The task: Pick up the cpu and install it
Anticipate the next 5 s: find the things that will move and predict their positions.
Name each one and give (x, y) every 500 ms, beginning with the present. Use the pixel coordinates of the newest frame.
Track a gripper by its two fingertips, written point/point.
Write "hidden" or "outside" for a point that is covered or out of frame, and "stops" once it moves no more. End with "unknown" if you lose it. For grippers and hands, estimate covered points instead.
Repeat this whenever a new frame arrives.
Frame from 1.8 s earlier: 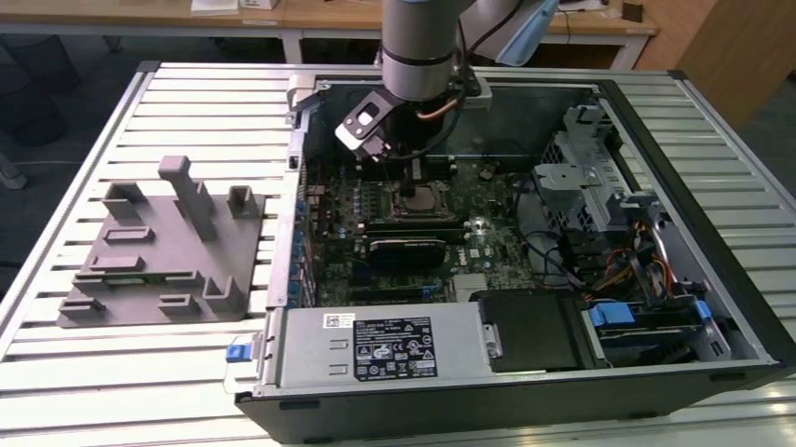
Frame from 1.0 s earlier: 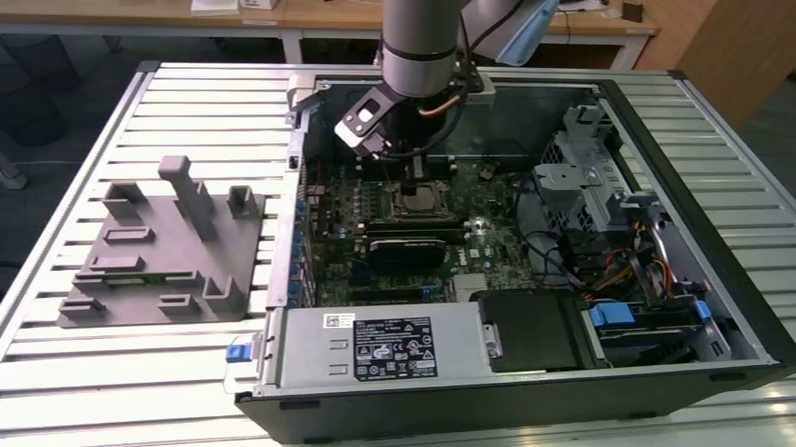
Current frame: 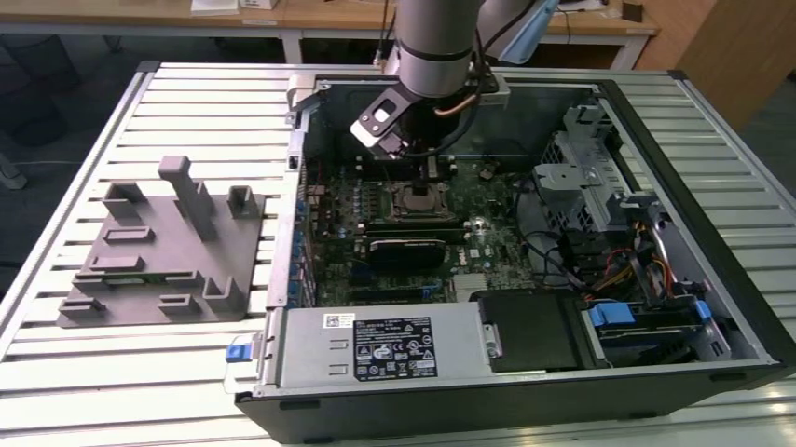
gripper: (419, 198)/(419, 198) (423, 198)/(423, 198) (425, 198)/(425, 198) (425, 196)/(425, 196) (426, 193)/(426, 193) (426, 190)/(426, 190) (427, 188)/(427, 187) (427, 186)/(427, 185) (427, 182)/(427, 182) (428, 176)/(428, 175) (429, 171)/(429, 170)

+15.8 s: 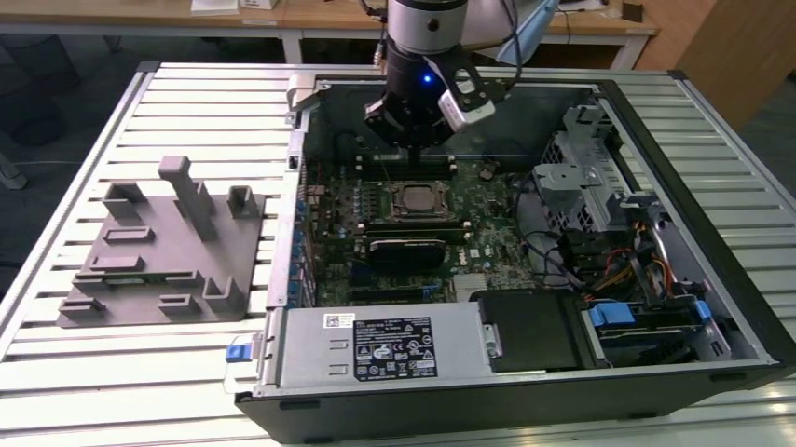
gripper: (411, 171)/(411, 171) (410, 171)/(409, 171) (405, 172)/(404, 172) (398, 172)/(398, 172) (397, 172)/(397, 172) (391, 172)/(391, 172) (382, 171)/(382, 171) (375, 170)/(374, 170) (373, 167)/(372, 167) stops

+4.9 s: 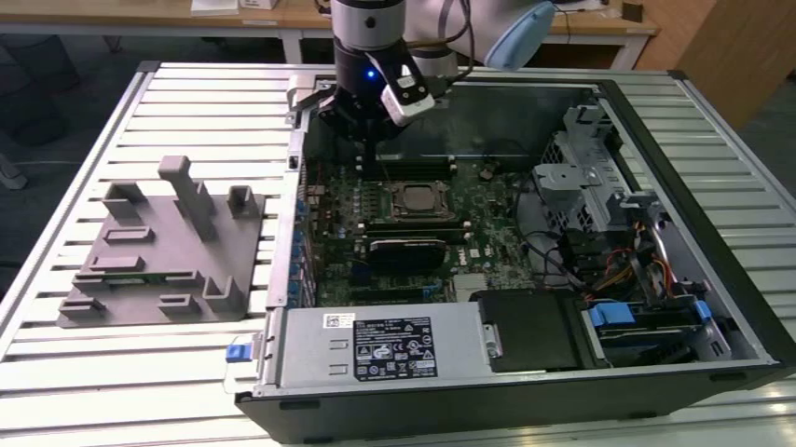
metal CPU socket lever: (386, 171) (386, 171) (386, 171) (390, 169) (398, 169) (407, 171) stops
gripper: (370, 164)/(369, 164) (370, 163)/(369, 163) (372, 162)/(372, 162) (380, 162)/(380, 162) (392, 161)/(391, 161) (398, 161)/(397, 161) (398, 160)/(397, 160) (398, 160)/(397, 160) (399, 162)/(398, 162) (405, 165)/(404, 165) (408, 168)/(407, 168)

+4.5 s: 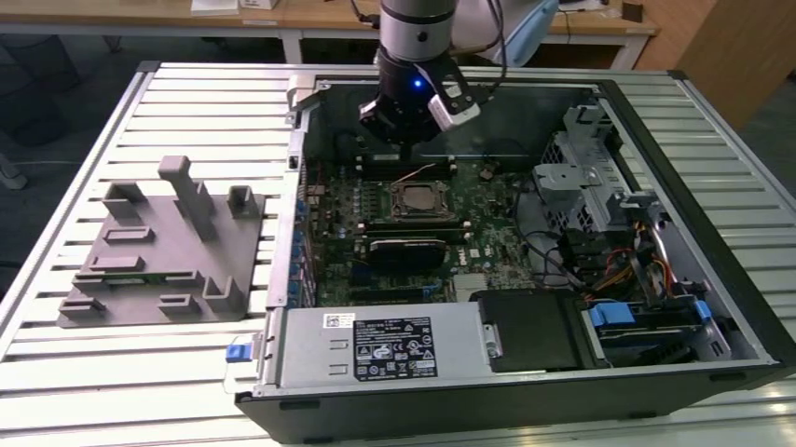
gripper: (405, 165)/(404, 165) (408, 168)/(407, 168) (408, 170)/(407, 170) (409, 171)/(409, 171) (413, 172)/(413, 172) (415, 174)/(415, 174) (416, 175)/(415, 175) stops

